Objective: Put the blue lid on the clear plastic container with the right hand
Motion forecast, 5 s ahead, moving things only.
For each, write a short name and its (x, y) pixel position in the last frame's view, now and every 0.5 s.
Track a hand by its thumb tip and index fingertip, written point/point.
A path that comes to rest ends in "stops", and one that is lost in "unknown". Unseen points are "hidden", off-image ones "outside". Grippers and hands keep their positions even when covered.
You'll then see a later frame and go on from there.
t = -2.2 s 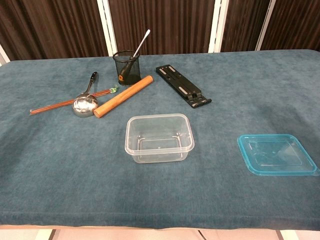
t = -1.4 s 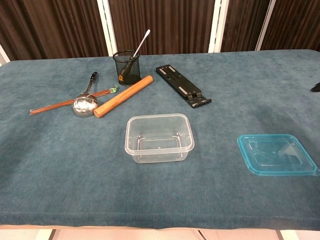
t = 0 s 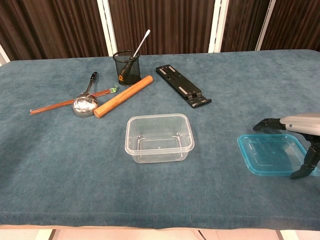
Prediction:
blue plastic lid: (277, 155) (276, 154) (275, 154) (274, 152) (270, 143) (237, 128) (197, 113) (175, 119) (166, 124) (161, 126) (160, 127)
right robot hand: (290, 178)/(254, 130) (288, 179)/(252, 132) (287, 179)/(252, 132) (285, 176)/(251, 130) (280, 167)/(248, 121) (247, 153)/(216, 106) (207, 139)/(178, 89) (182, 144)/(161, 97) (172, 149)/(153, 102) (166, 151)/(149, 104) (165, 151)/(149, 105)

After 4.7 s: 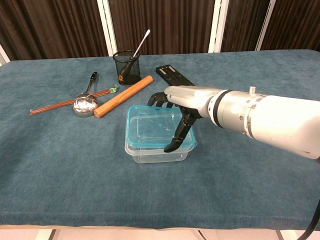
blue plastic lid: (160, 127) (161, 127) (158, 130) (158, 134) (158, 136) (159, 131) (162, 133) (163, 133) (166, 133) (167, 133) (169, 135)
clear plastic container: (159, 139) (159, 139) (159, 140) (158, 140) (158, 140) (158, 140) (161, 141) (162, 141) (165, 141) (167, 140) (168, 141)
right robot hand: (165, 151)/(148, 105) (165, 151)/(149, 106) (163, 155)/(146, 109) (162, 157)/(146, 113) (162, 160)/(146, 115) (166, 160)/(147, 116) (168, 161)/(149, 116) (170, 161)/(150, 117) (172, 160)/(151, 116) (175, 160)/(153, 113) (181, 160)/(155, 113)

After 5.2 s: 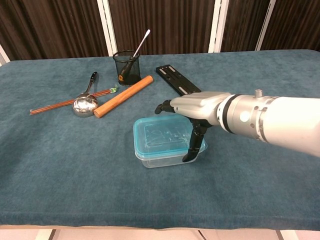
right robot hand: (183, 160)/(156, 113) (193, 142)/(166, 103) (194, 136)/(172, 105) (194, 141)/(176, 115) (195, 144)/(178, 120) (189, 141)/(173, 117) (175, 143)/(159, 116) (165, 149)/(150, 123) (160, 150)/(147, 125) stops

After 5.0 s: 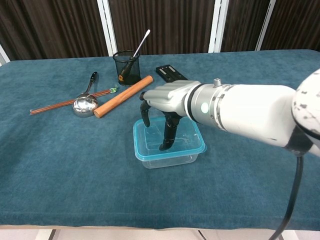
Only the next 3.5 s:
right robot hand: (160, 149)/(147, 127) (160, 150)/(148, 127) (160, 151)/(148, 128) (160, 152)/(148, 129) (160, 152)/(148, 129) (211, 140)/(193, 100) (296, 120)/(268, 52) outside

